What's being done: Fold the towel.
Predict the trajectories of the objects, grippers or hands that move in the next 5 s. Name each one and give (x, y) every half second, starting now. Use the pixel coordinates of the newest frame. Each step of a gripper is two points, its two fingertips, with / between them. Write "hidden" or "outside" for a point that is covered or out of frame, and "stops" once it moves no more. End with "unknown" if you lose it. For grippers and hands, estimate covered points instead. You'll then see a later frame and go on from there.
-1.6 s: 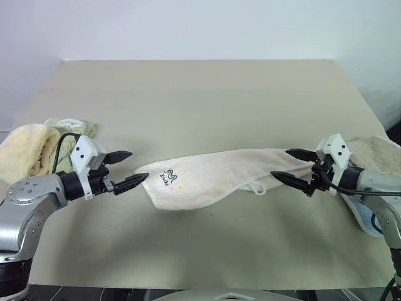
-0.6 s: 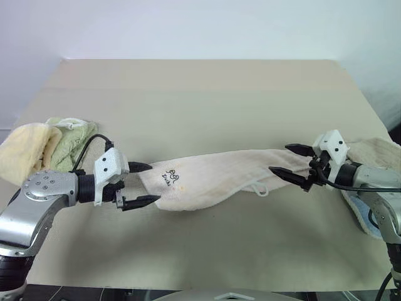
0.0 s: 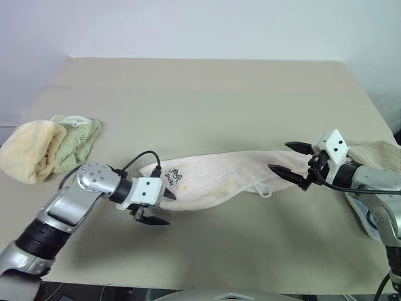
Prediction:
pale pink embroidered towel: (226, 176) (226, 176) (227, 175) (227, 176) (226, 176) (226, 176) (226, 174) (220, 173) (213, 174) stops
left gripper: (177, 199)/(170, 224) (170, 192)/(168, 208) (166, 185)/(168, 195) (174, 182)/(173, 195) (181, 183)/(174, 207) (184, 193)/(180, 208) (172, 189)/(173, 195) (152, 181)/(154, 186) (137, 178)/(139, 182) (144, 174)/(146, 179) (146, 175)/(147, 179)
right gripper: (284, 144)/(268, 165) (285, 143)/(268, 164) (286, 142)/(269, 164) (285, 144)/(268, 166) (285, 144)/(268, 165) (284, 142)/(267, 164) (284, 141)/(266, 163) (291, 136)/(273, 159) (297, 133)/(282, 160) (288, 144)/(283, 174) (285, 141)/(282, 170)

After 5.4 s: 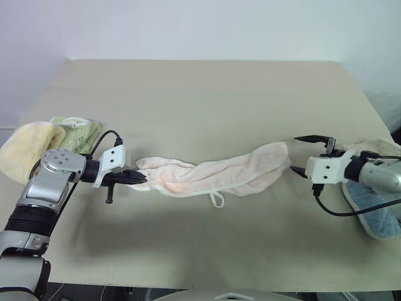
pale pink embroidered towel: (215, 174) (215, 174) (214, 174) (214, 174) (218, 114) (214, 73) (214, 151) (208, 153) (202, 147) stops
left gripper: (146, 177)/(148, 181) (146, 177)/(148, 181) (147, 178)/(149, 182) (147, 178)/(149, 182) (135, 70)/(138, 72) (123, 43)/(125, 45) (126, 151)/(129, 153) (125, 159)/(128, 162) (127, 137)/(132, 141) (123, 125)/(135, 132) (120, 113)/(137, 124)
right gripper: (294, 138)/(289, 167) (288, 143)/(286, 163) (282, 149)/(282, 160) (277, 153)/(279, 157) (320, 93)/(320, 95) (335, 69)/(335, 71) (310, 158)/(310, 161) (299, 143)/(300, 146) (283, 122)/(283, 124) (281, 136)/(280, 135) (280, 149)/(277, 146)

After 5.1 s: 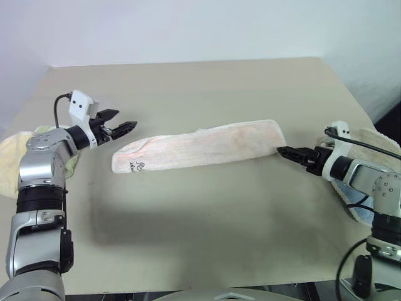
pale pink embroidered towel: (200, 147) (199, 147) (202, 145) (218, 143) (229, 144) (224, 147) (221, 149) (221, 149) (223, 150) (225, 150) (209, 146)
left gripper: (119, 111)/(137, 122) (150, 124)/(163, 139) (163, 138)/(174, 157) (167, 143)/(177, 162) (166, 144)/(178, 161) (161, 143)/(176, 156) (150, 143)/(168, 149) (155, 157)/(165, 156) (167, 165)/(175, 154) (173, 164)/(183, 147) (160, 147)/(160, 142)
right gripper: (279, 152)/(276, 149) (276, 154)/(265, 139) (276, 146)/(269, 133) (288, 132)/(285, 127) (289, 118)/(284, 117) (271, 118)/(261, 124) (257, 127)/(250, 133) (244, 127)/(242, 129) (242, 122)/(241, 124) (242, 128)/(240, 130) (247, 128)/(246, 130)

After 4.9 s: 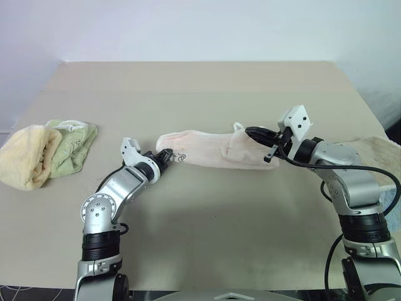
pale pink embroidered towel: (221, 149) (162, 134) (181, 140) (185, 142) (185, 142) (182, 144) (181, 144) (181, 144) (180, 144) (178, 144) (176, 144)
left gripper: (170, 155)/(172, 150) (117, 118)/(114, 112) (176, 139)/(188, 147) (180, 132)/(196, 142) (159, 126)/(162, 128) (170, 149)/(172, 148) (150, 127)/(153, 127) (149, 135)/(152, 134) (144, 133)/(151, 132) (139, 130)/(149, 129) (135, 127)/(148, 127)
right gripper: (246, 129)/(245, 130) (252, 127)/(250, 129) (256, 127)/(254, 129) (242, 123)/(241, 126) (206, 115)/(205, 117) (197, 147)/(195, 149) (219, 124)/(217, 127) (228, 129)/(218, 137) (217, 137)/(206, 141) (205, 144)/(197, 141) (192, 149)/(186, 140)

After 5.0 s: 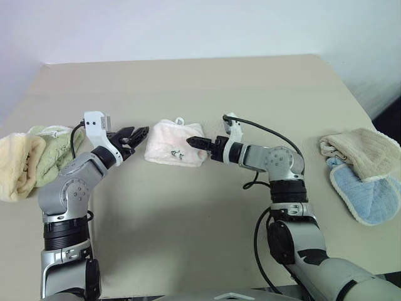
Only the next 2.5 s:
pale pink embroidered towel: (176, 144) (176, 143) (232, 124) (328, 115) (352, 137) (350, 135)
left gripper: (135, 127)/(148, 127) (137, 127)/(151, 127) (145, 129)/(160, 129) (163, 132)/(177, 133) (175, 132)/(188, 135) (173, 130)/(186, 134)
right gripper: (192, 149)/(186, 140) (191, 147)/(187, 142) (244, 128)/(242, 123) (336, 120)/(334, 115) (344, 138)/(334, 137) (303, 127)/(279, 136)

